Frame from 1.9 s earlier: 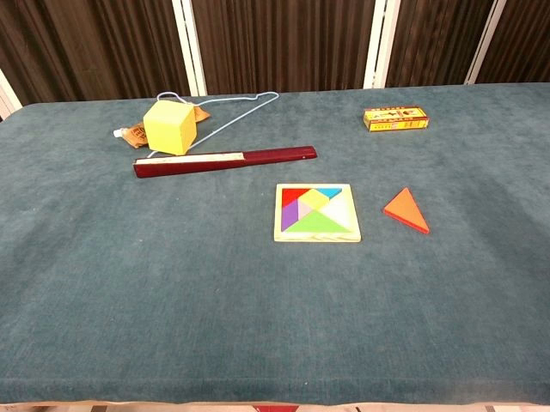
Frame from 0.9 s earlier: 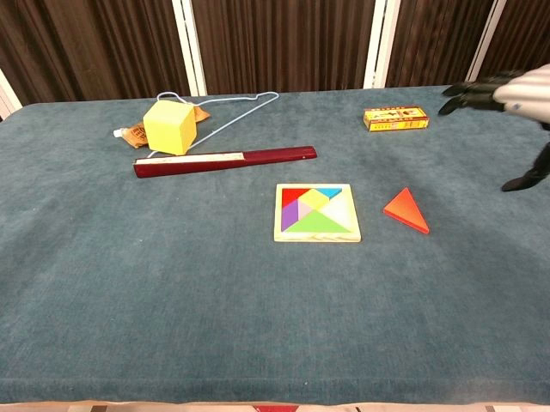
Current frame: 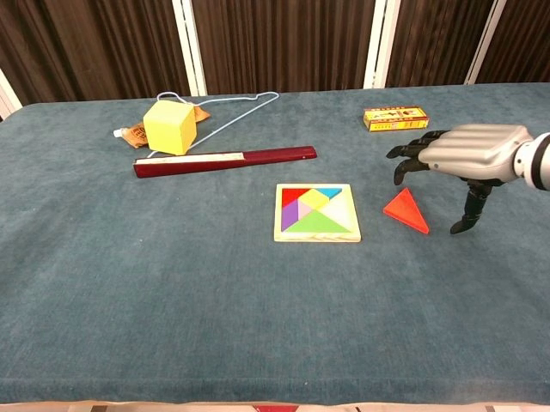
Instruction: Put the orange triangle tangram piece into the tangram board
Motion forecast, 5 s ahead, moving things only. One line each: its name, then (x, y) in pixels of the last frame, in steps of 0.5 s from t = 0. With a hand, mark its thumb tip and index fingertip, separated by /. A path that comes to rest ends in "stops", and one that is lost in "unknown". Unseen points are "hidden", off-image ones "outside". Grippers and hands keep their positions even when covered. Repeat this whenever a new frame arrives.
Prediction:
orange triangle tangram piece: (407, 210) (407, 210) (406, 210) (408, 213) (414, 218) (416, 214) (393, 197) (360, 192) (342, 200) (340, 202) (335, 205)
right robot hand: (452, 230)/(398, 182) (427, 221)/(384, 190) (429, 224)/(387, 193) (431, 226)/(395, 199) (431, 228)/(403, 204) (430, 222)/(407, 200) (408, 204)/(385, 182) (374, 198)/(350, 178) (356, 204)/(331, 184) (354, 205)/(330, 186) (355, 207)/(326, 188)

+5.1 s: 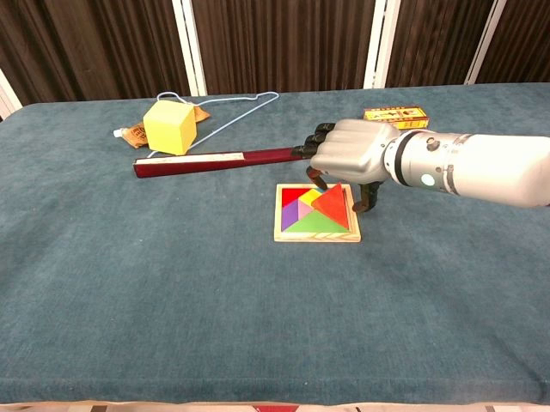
right robot hand: (355, 208)/(325, 188) (351, 193)/(321, 177) (364, 192)/(336, 179) (359, 198)/(333, 185) (357, 196)/(332, 183) (352, 199)/(326, 186) (353, 202)/(327, 189) (360, 203)/(333, 189) (355, 202)/(317, 183) (354, 231)/(311, 213) (357, 237)/(315, 221)

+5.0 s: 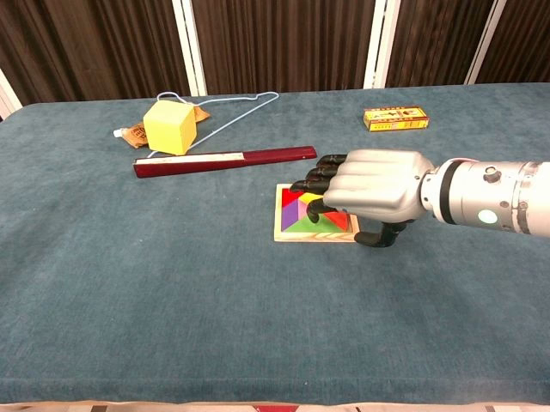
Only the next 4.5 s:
right robot hand: (357, 237)/(315, 221) (367, 232)/(327, 216) (372, 231)/(333, 215) (369, 205)/(327, 182) (363, 213)/(323, 191) (369, 215)/(328, 194) (376, 214)/(336, 194) (406, 211)/(359, 176) (503, 222)/(435, 130) outside

